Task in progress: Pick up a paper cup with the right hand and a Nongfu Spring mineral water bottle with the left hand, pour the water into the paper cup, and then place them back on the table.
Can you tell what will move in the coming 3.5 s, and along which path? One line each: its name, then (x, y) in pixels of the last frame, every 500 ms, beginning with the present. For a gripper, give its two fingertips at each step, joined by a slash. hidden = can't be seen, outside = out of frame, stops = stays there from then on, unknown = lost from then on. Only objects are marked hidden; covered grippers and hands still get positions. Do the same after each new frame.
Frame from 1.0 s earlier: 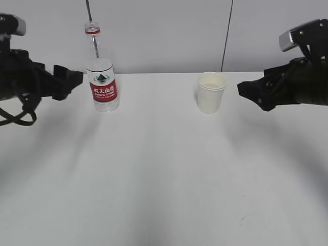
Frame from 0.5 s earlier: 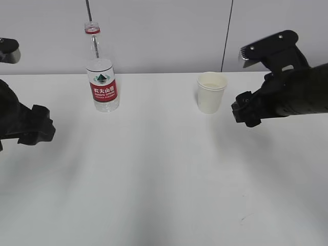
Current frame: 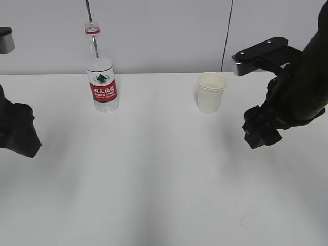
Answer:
robot's left gripper: outside/(26, 145) outside outside stops
robot's right gripper: (253, 140)/(279, 125) (296, 124)/(325, 106) outside outside outside outside outside outside

